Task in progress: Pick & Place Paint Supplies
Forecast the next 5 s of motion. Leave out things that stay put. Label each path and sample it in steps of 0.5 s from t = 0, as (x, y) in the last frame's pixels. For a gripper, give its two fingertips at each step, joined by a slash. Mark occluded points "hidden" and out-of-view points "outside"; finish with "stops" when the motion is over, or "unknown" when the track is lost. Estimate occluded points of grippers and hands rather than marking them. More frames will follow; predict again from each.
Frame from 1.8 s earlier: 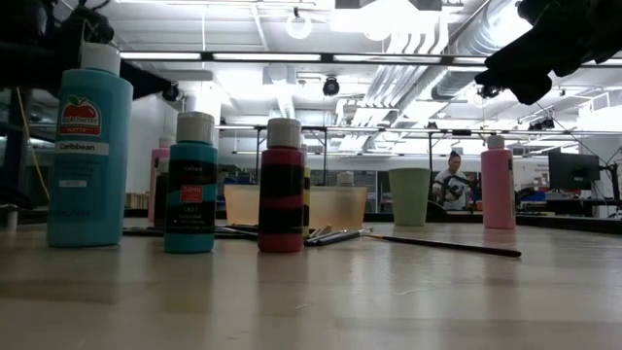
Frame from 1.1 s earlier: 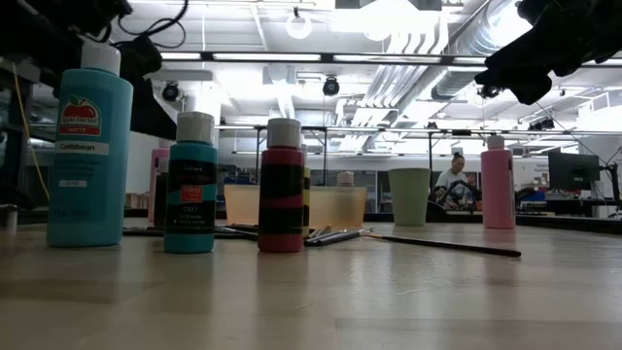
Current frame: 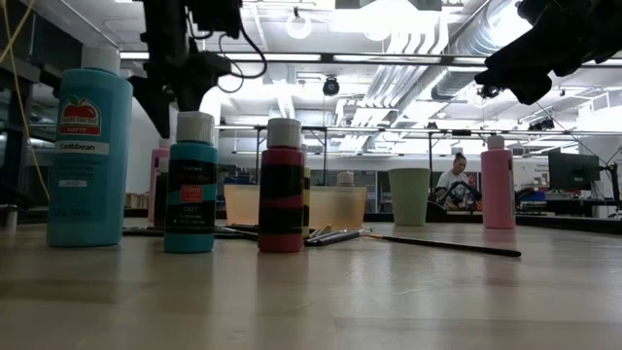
small dark paint bottle: (166, 194) (166, 194) (166, 194) (166, 194) hidden (262, 132) (308, 156) (328, 179) (310, 177) (308, 177) hidden
robot's left gripper: (166, 139)/(189, 135) (160, 155)/(184, 157) (157, 164)/(180, 166) (162, 169)/(176, 170) (183, 154)/(194, 153) (245, 114)/(254, 111) (299, 137)/(305, 136) (320, 160)/(324, 160) (304, 163)/(308, 164) (301, 163)/(306, 165) (284, 168)/(290, 169)

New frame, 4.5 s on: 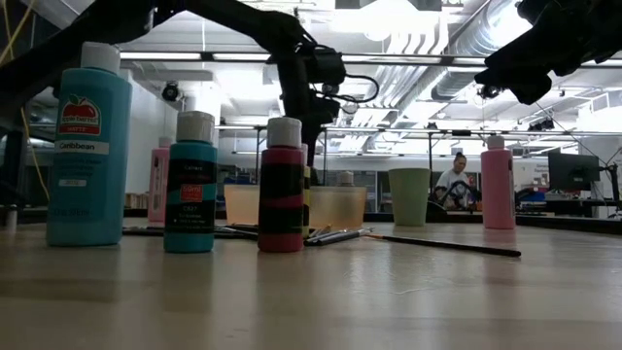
robot's left gripper: (302, 163)/(306, 165) (284, 167)/(290, 168) (288, 179)/(294, 179) (288, 179)/(295, 179) (284, 179)/(296, 180) (273, 142)/(285, 142) (262, 107)/(269, 104) (250, 135)/(250, 133) (261, 165)/(258, 169) (269, 167)/(269, 169) (275, 171)/(276, 173)

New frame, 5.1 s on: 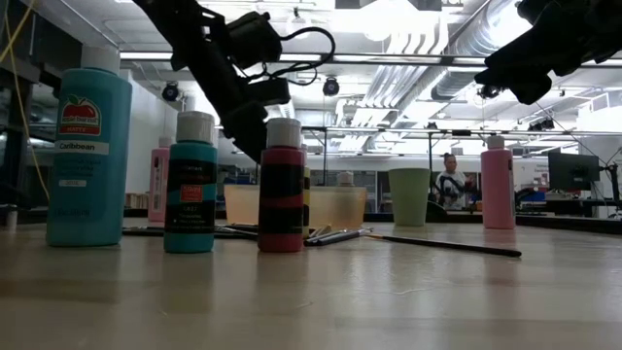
small red-orange paint bottle: hidden hidden hidden (312, 135) (314, 126) (312, 128) (313, 129) (325, 135) (342, 150) (347, 174) (350, 191)
robot's left gripper: (275, 172)/(275, 174) (274, 173)/(275, 173) (289, 151)/(291, 150) (311, 108)/(314, 105) (308, 109)/(311, 106) (307, 110)/(310, 106) (306, 110)/(310, 107) (302, 104)/(308, 99) (289, 103)/(296, 98) stops
robot's right gripper: (485, 65)/(476, 79) (485, 65)/(476, 79) (476, 28)/(468, 49) (408, 46)/(409, 59) (320, 91)/(333, 102) (294, 109)/(313, 118) (303, 122)/(311, 125) (316, 126)/(324, 130) (336, 144)/(345, 148) (337, 162)/(347, 165) (342, 175)/(353, 178)

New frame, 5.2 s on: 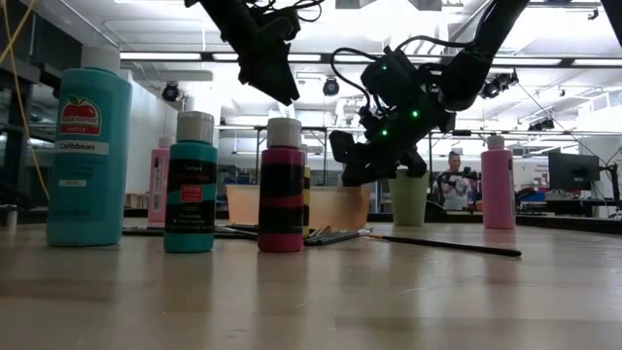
robot's left gripper: (289, 104)/(295, 99) (289, 104)/(295, 99) (289, 104)/(295, 99) (289, 104)/(295, 99) (288, 105)/(295, 100) (286, 106)/(292, 101) (280, 110)/(285, 106) (268, 117)/(270, 112) (262, 119)/(264, 115) stops
robot's right gripper: (344, 180)/(355, 182) (346, 184)/(357, 186) (344, 187)/(358, 190) (339, 183)/(358, 187) (338, 151)/(355, 158) (359, 159)/(369, 169) (368, 148)/(364, 155) (340, 171)/(333, 174) (298, 218)/(303, 216) (290, 213)/(293, 211) (286, 202)/(289, 203)

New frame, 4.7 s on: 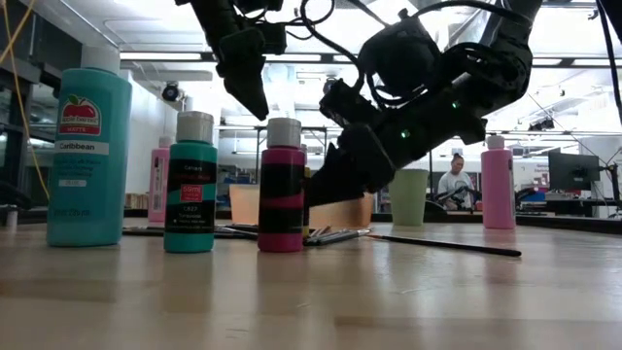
yellow paint bottle with black stripes: (296, 192) (301, 175) (309, 163) (309, 153) (302, 143) (298, 139) (294, 134) (300, 131) (308, 131) (319, 158) (326, 177)
robot's left gripper: (262, 119)/(264, 115) (265, 118)/(268, 113) (287, 105)/(293, 96) (300, 101)/(303, 91) (302, 108)/(303, 97) (295, 113)/(297, 105) (295, 112)/(296, 107) (293, 114)/(294, 110) (302, 110)/(306, 107) (314, 143)/(318, 142) (326, 160)/(332, 159)
robot's right gripper: (285, 205)/(289, 205) (284, 190)/(289, 192) (303, 164)/(309, 167) (304, 167)/(309, 170) (292, 150)/(298, 153) (281, 131)/(288, 136) (286, 139)/(292, 143) (290, 135)/(302, 143) (339, 114)/(356, 125) (375, 95)/(391, 107) (382, 100)/(398, 111)

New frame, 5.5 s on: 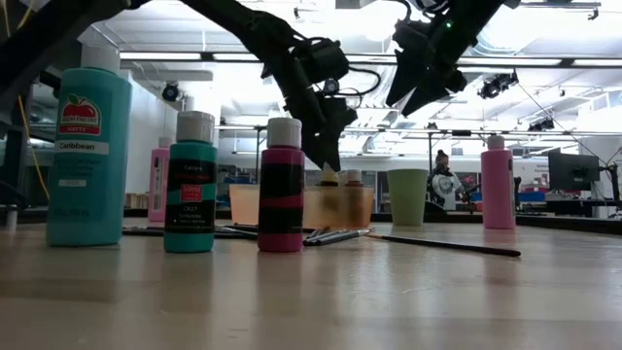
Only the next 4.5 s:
robot's left gripper: (325, 170)/(333, 169) (334, 165)/(344, 164) (332, 176)/(342, 175) (330, 180)/(342, 179) (321, 177)/(339, 176) (313, 143)/(327, 140) (306, 118)/(316, 115) (279, 112)/(285, 104) (235, 98)/(239, 87) (232, 99)/(236, 89)
robot's right gripper: (387, 105)/(403, 115) (387, 105)/(403, 115) (387, 105)/(402, 114) (386, 104)/(402, 114) (387, 105)/(402, 114) (392, 103)/(404, 118) (399, 109)/(397, 131) (386, 127)/(376, 148) (313, 188)/(316, 197) (270, 228)/(286, 231)

